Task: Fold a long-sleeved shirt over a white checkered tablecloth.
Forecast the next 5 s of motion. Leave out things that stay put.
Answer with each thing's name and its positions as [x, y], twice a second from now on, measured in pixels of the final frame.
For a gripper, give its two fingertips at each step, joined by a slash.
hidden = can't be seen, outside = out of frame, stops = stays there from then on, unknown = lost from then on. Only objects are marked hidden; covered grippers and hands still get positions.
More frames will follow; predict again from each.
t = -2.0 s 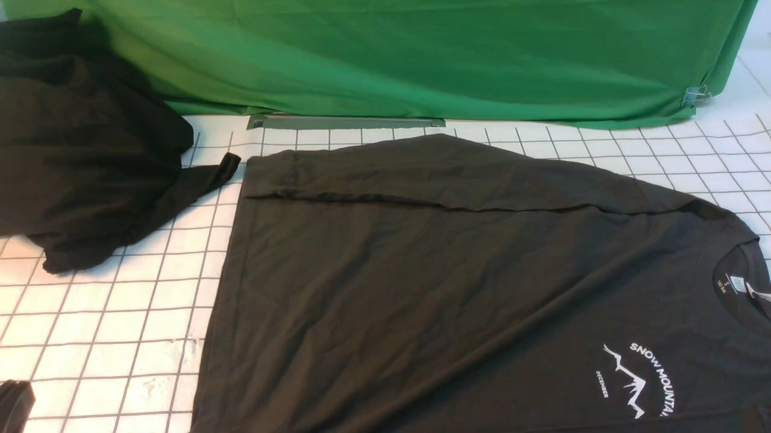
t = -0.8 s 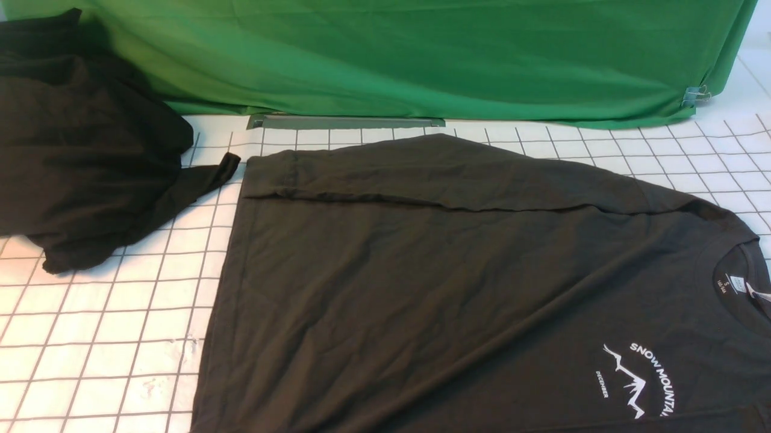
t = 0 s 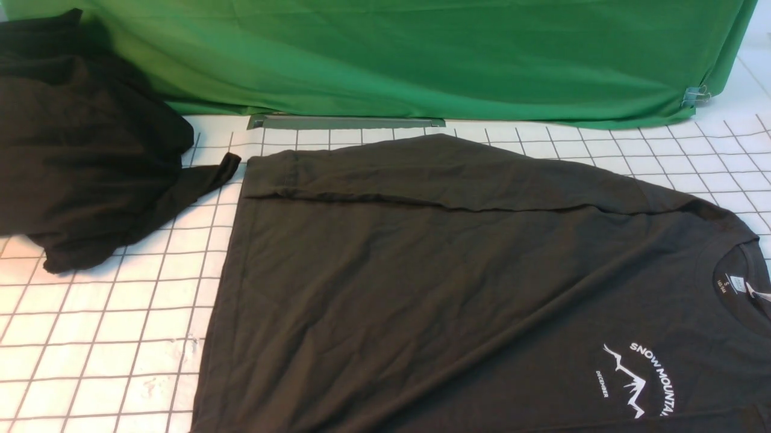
robot's left gripper: outside outside outside outside outside outside [241, 229]/[243, 229] [239, 236]/[241, 236] [242, 225]/[243, 225] [240, 230]/[242, 230] [240, 251]/[242, 251]
robot's right gripper: outside outside [726, 374]/[727, 373] [715, 356]/[716, 356] [715, 356]/[716, 356] [715, 356]/[716, 356] [689, 404]/[690, 404] outside outside outside outside

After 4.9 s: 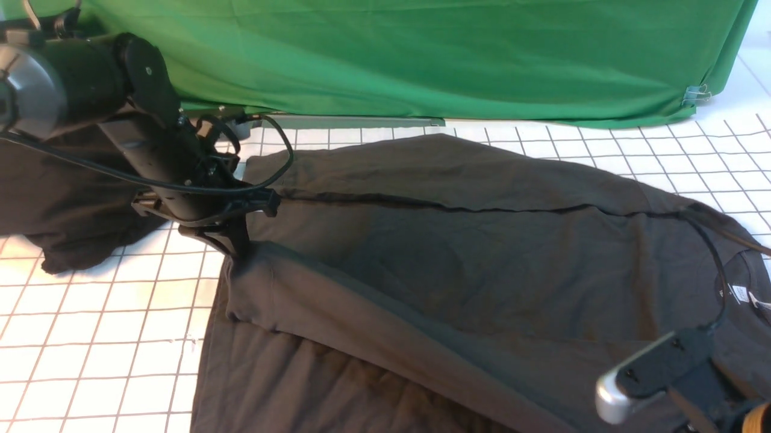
robot's left gripper: [238, 250]/[240, 250] [235, 253]/[237, 253] [207, 227]/[247, 228] [229, 171]/[268, 168] [245, 193]/[270, 193] [229, 172]/[255, 177] [240, 184]/[268, 187] [256, 191]/[266, 192] [256, 182]/[265, 184] [275, 186]/[277, 186] [243, 144]/[245, 144]
robot's right gripper: outside outside outside outside outside outside outside outside outside outside [672, 337]/[694, 328]

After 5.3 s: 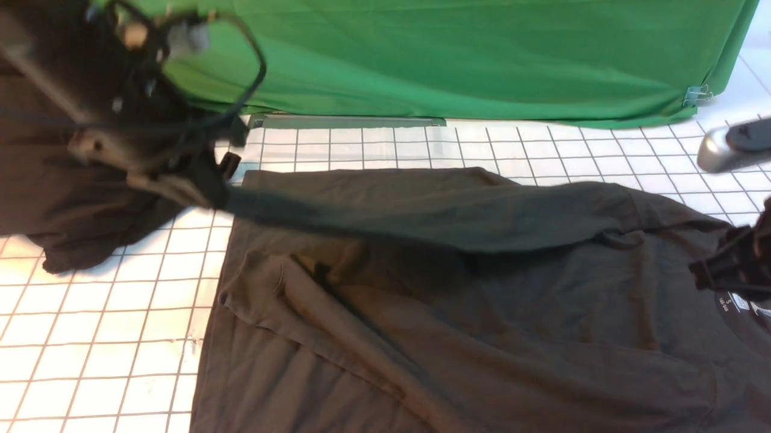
robot's left gripper: [214, 199]/[217, 199] [203, 303]/[211, 303] [188, 331]/[229, 328] [292, 338]/[292, 338] [317, 323]/[317, 323] [315, 344]/[315, 344] [315, 344]/[315, 344] [315, 344]/[316, 344] [317, 344]/[317, 344] [318, 344]/[318, 344] [317, 329]/[317, 329]
robot's right gripper: [711, 277]/[737, 271] [676, 297]/[701, 291] [672, 286]/[696, 280] [617, 155]/[628, 154] [500, 179]/[524, 170] [516, 186]/[519, 185] [523, 174]/[524, 174] [495, 182]/[516, 175] [509, 186]/[512, 186] [525, 164]/[526, 163] [537, 146]/[560, 136]

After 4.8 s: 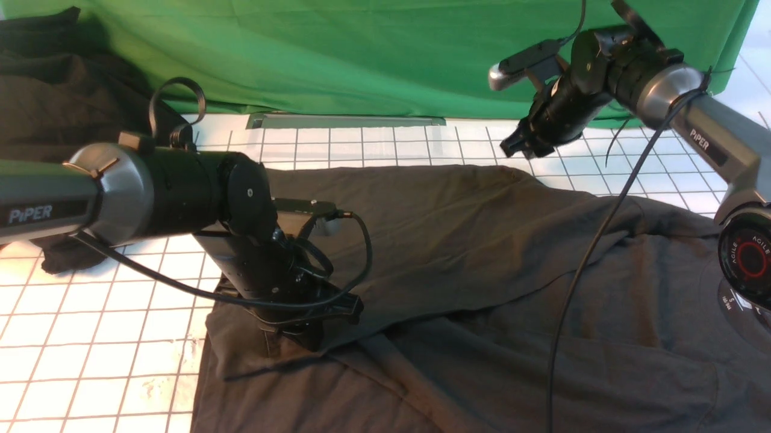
dark long-sleeved shirt: [475, 313] [475, 313] [475, 313] [475, 313] [475, 313] [474, 313] [474, 315] [472, 321] [467, 320] [459, 293] [454, 264]
robot's left gripper: [318, 342]/[319, 343] [266, 362]/[266, 362] outside outside outside outside outside outside [108, 406]/[111, 406] [163, 203]/[166, 203] [199, 179]/[201, 178]
robot's right gripper: [524, 152]/[535, 147] [576, 57]/[578, 57] [565, 84]/[565, 84] [639, 205]/[640, 205] [636, 369]/[636, 369] outside outside outside outside [587, 225]/[589, 222] [516, 172]/[518, 170]

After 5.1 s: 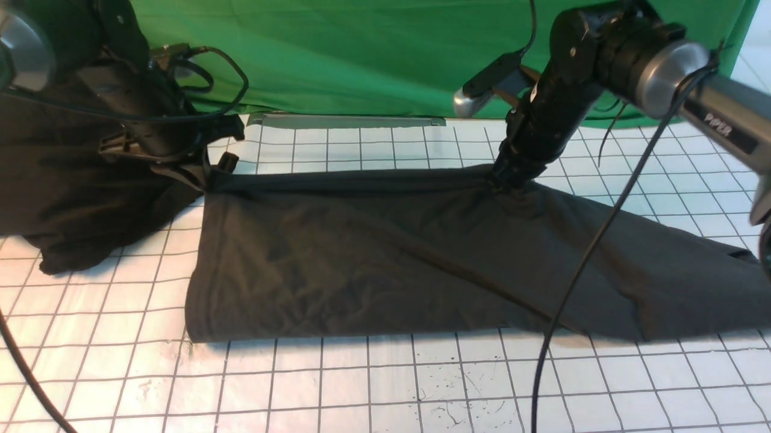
robot's left gripper: [203, 181]/[206, 181] [149, 148]/[184, 146] [254, 192]/[254, 192] [282, 303]/[283, 303] [280, 304]/[280, 304] [280, 303]/[280, 303] [269, 264]/[269, 264] [265, 261]/[265, 261] stops
robot's right gripper: [512, 177]/[514, 175] [517, 145]/[534, 133] [731, 181]/[737, 179] [691, 255]/[722, 255] [724, 222]/[725, 222] [728, 219]/[748, 217] [641, 114]/[659, 115] [485, 200]/[501, 192] [498, 199]/[515, 188] [507, 174]/[508, 173] [499, 169]/[513, 160]

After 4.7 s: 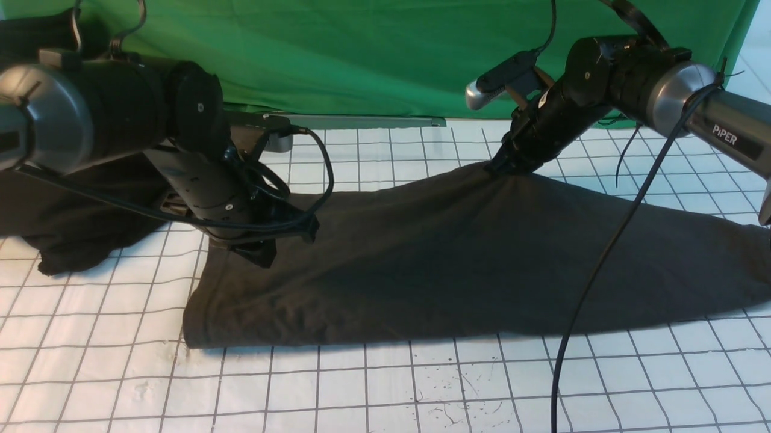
dark long-sleeved shirt: [460, 261] [460, 263] [460, 263] [455, 266] [450, 269] [448, 271] [482, 268] [532, 263] [480, 264] [445, 271] [432, 274]
robot's left gripper: [269, 257]/[269, 257] [256, 238]/[256, 238] [247, 208]/[247, 208] [272, 316]/[272, 316] [244, 339]/[245, 339] [223, 270]/[224, 270] [210, 283]/[211, 283] [205, 249]/[206, 249] [207, 246]/[208, 246] stops
robot's right gripper: [506, 165]/[507, 165] [527, 157]/[548, 143] [686, 157]/[686, 157] [747, 263]/[747, 263] [738, 246]/outside [728, 278]/[766, 284] [763, 275]/[766, 276] outside [550, 159]/[554, 159] [347, 235]/[350, 234] [264, 266]/[295, 261]

